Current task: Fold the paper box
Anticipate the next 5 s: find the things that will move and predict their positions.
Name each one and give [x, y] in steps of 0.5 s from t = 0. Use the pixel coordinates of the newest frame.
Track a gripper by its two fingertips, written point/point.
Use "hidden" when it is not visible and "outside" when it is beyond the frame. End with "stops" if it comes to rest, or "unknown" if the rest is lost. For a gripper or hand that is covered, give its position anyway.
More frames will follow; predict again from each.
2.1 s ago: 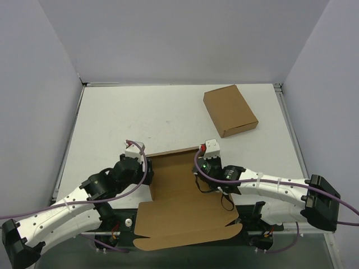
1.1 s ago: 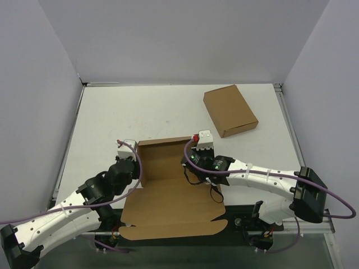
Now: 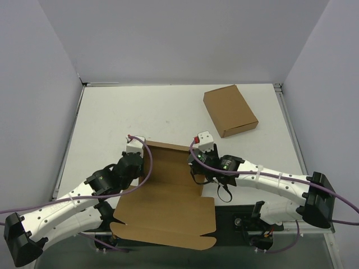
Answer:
brown cardboard box with lid flaps: [168, 189] [164, 192] [165, 191] [168, 191] [171, 191] [180, 186] [177, 169] [171, 159] [171, 159] [169, 156] [164, 150]
robot's left gripper: [142, 160]/[142, 160] [140, 161]/[140, 161] [139, 161]/[139, 161] [139, 162]/[139, 162] [138, 160]/[148, 163] [136, 149]/[152, 157] [145, 140]/[159, 152] [146, 127]/[159, 139] [149, 123]/[162, 137] [149, 121]/[156, 129] [131, 131]/[137, 133]
robot's right gripper: [197, 164]/[208, 160] [194, 176]/[208, 174] [200, 177]/[209, 176] [202, 174]/[205, 174] [203, 172]/[206, 172] [199, 168]/[203, 167] [186, 150]/[193, 147] [182, 150]/[190, 147] [195, 136]/[207, 135] [213, 133]/[233, 131] [213, 138]/[233, 138]

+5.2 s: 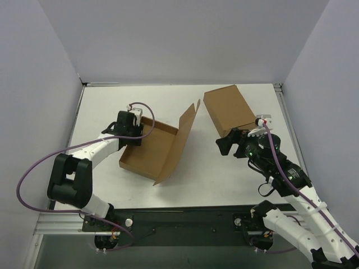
brown cardboard box with lid flaps: [163, 147] [175, 149] [188, 145] [187, 146] [187, 147] [181, 144] [174, 141] [170, 153] [168, 158] [169, 158] [172, 153]
robot's left gripper: [132, 139]/[140, 141] [142, 160]/[153, 159] [159, 174]/[169, 173] [153, 152]/[165, 154] [141, 119]/[153, 120] [141, 112]/[153, 115] [145, 129]/[155, 134] [131, 125]/[142, 131] [122, 123]/[135, 127] [131, 127]/[136, 128] [141, 128]/[141, 128]
robot's right gripper: [217, 140]/[237, 140] [206, 170]/[222, 166] [195, 180]/[214, 174] [214, 162]/[235, 161] [219, 157]/[236, 158] [222, 151]/[227, 150] [209, 142]/[211, 141] [205, 143]/[206, 142] [205, 147]/[206, 146] [206, 147]/[207, 145] [207, 142]/[209, 140]

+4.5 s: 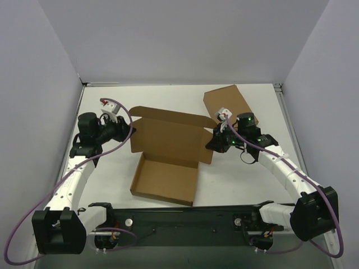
brown cardboard box with lid flaps: [169, 157] [173, 152] [176, 146] [180, 145] [181, 151] [180, 159] [184, 165] [187, 164] [188, 162] stops
robot's left gripper: [132, 127]/[136, 128] [141, 128]/[141, 128] [144, 124]/[144, 124] [149, 126]/[149, 126] [153, 131]/[153, 131] [155, 142]/[155, 142] [157, 152]/[157, 152] [156, 156]/[156, 156] [156, 156]/[156, 156] [156, 157]/[156, 157] [160, 159]/[161, 160]
robot's right gripper: [206, 146]/[207, 145] [207, 141]/[209, 140] [205, 132]/[207, 131] [208, 124]/[210, 123] [211, 137]/[214, 137] [212, 145]/[215, 146] [203, 165]/[220, 164] [199, 183]/[220, 177] [197, 190]/[219, 180] [208, 156]/[234, 150] [191, 157]/[212, 153]

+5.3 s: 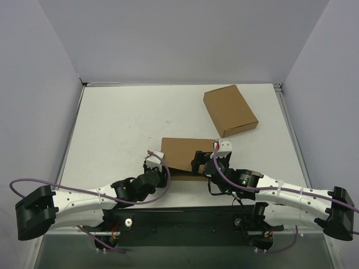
robot's left gripper: [160, 169]/[169, 172] [156, 187]/[166, 192] [160, 170]/[170, 182] [169, 157]/[179, 161] [171, 148]/[180, 153] [172, 160]/[181, 164] [170, 146]/[180, 151] [165, 155]/[175, 160] [144, 138]/[157, 143] [141, 142]/[154, 147] [141, 142]/[154, 148]
robot's right gripper: [192, 162]/[212, 161] [193, 161]/[212, 162] [193, 162]/[213, 163] [194, 163]/[213, 164] [199, 164]/[218, 164] [205, 173]/[224, 174] [207, 165]/[222, 165] [208, 168]/[220, 168] [196, 172]/[214, 161] [190, 185]/[202, 167] [191, 182]/[201, 167]

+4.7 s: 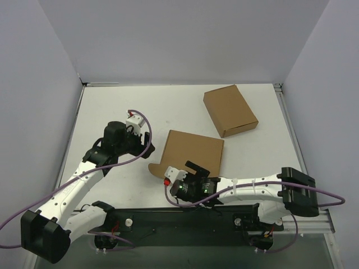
brown cardboard box with lid flaps: [191, 159] [194, 155] [184, 154] [186, 151] [189, 148] stops
robot's left gripper: [141, 142]/[154, 148] [141, 142]/[154, 148] [138, 139]/[151, 145] [120, 121]/[137, 127] [141, 125]/[152, 141] [150, 117]/[159, 134] [154, 118]/[160, 131] [153, 123]/[156, 128] [156, 127]/[156, 127] stops
robot's right gripper: [188, 185]/[199, 168] [194, 174]/[199, 167] [191, 166]/[192, 163] [195, 152]/[197, 149] [199, 143]/[200, 140] [194, 143]/[195, 140] [194, 143]/[195, 141] [194, 143]/[195, 140] [196, 146]/[204, 134] [222, 151]/[238, 140] [223, 150]/[229, 146]

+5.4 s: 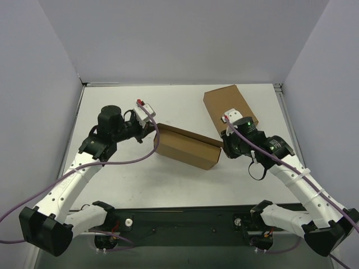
robot's right gripper: [224, 150]/[227, 149] [220, 147]/[222, 146] [221, 148]/[223, 147] [221, 147]/[223, 146] [221, 147]/[224, 146] [221, 146]/[224, 145] [221, 146]/[223, 145] [220, 143]/[223, 143] [219, 137]/[222, 137] stops

